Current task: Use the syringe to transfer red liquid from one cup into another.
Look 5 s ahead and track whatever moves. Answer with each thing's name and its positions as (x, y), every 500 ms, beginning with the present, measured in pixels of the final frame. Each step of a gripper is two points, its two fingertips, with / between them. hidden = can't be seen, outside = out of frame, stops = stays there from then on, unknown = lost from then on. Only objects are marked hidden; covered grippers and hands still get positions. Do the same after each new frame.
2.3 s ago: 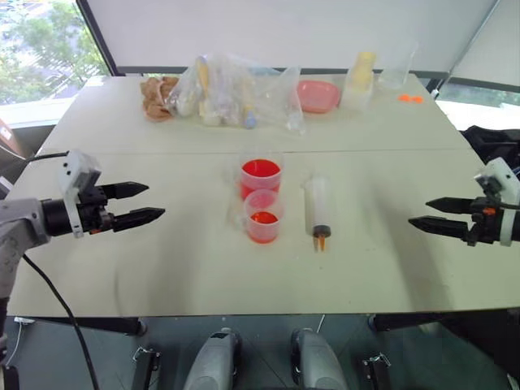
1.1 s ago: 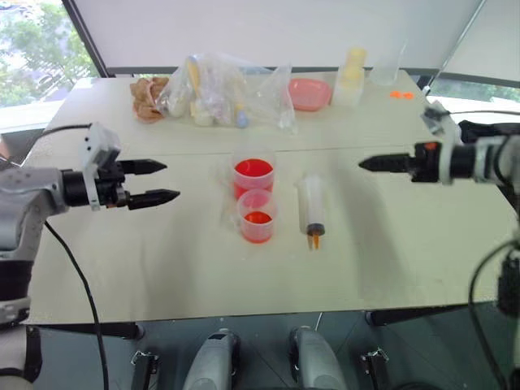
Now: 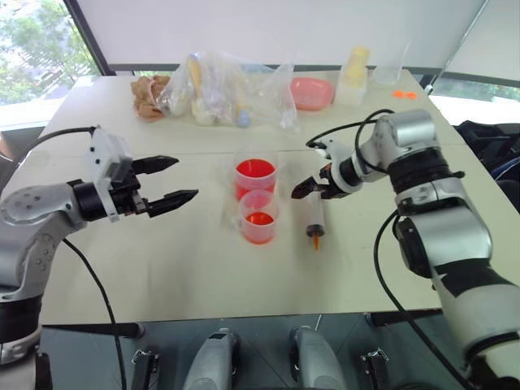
clear syringe with orange tip: (314, 205) (326, 140) (297, 89) (252, 98) (246, 114) (244, 124) (245, 128) (242, 127) (243, 124) (244, 121) (242, 117)
left gripper: (180, 160)/(199, 191) (167, 138)/(188, 164) (161, 96)/(185, 122) (172, 39)/(197, 75) (198, 24)/(221, 64) (224, 41)/(243, 84) (226, 42)/(244, 85) (238, 64)/(242, 83) (246, 69)/(244, 78) (243, 56)/(245, 72) (222, 38)/(237, 77)
right gripper: (292, 197)/(318, 193) (307, 135)/(332, 127) (281, 88)/(306, 73) (236, 94)/(263, 80) (231, 106)/(257, 97) (229, 115)/(253, 108) (230, 119)/(254, 112) (228, 119)/(253, 113) (231, 118)/(255, 114) stops

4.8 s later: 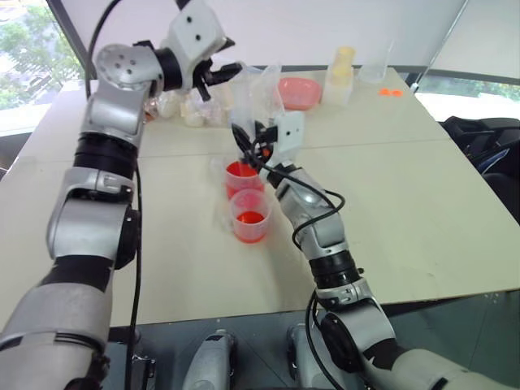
clear syringe with orange tip: (242, 120) (247, 102) (256, 77) (255, 93) (253, 126) (257, 127) (253, 133) (257, 136) (255, 138) (248, 148) (249, 149)
left gripper: (236, 43)/(243, 67) (203, 53)/(221, 89) (171, 79)/(195, 109) (178, 74)/(202, 103) (214, 26)/(236, 64) (230, 26)/(248, 68) (232, 26)/(249, 68) (251, 43)/(259, 75) (257, 67)/(255, 78) (252, 85)/(250, 95) (249, 93)/(255, 112)
right gripper: (232, 124)/(255, 120) (234, 103)/(260, 100) (241, 71)/(271, 70) (238, 89)/(270, 86) (237, 128)/(267, 123) (240, 128)/(269, 123) (237, 133)/(266, 127) (242, 137)/(270, 131) (240, 138)/(266, 132) (233, 144)/(260, 137) (236, 138)/(263, 130)

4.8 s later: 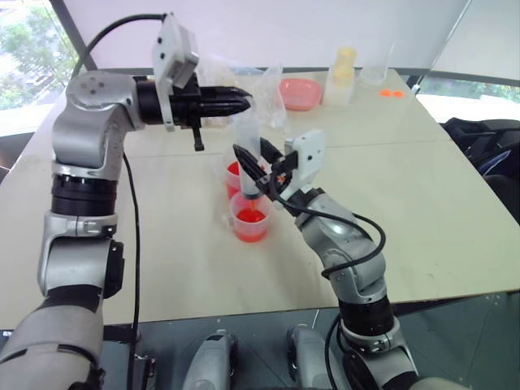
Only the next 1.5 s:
clear syringe with orange tip: (248, 153) (252, 143) (315, 174) (352, 197)
left gripper: (253, 96)/(251, 105) (245, 88)/(260, 122) (231, 135)/(243, 162) (226, 161)/(236, 183)
right gripper: (233, 145)/(260, 137) (240, 128)/(268, 118) (302, 160)/(318, 153) (339, 184)/(347, 179)

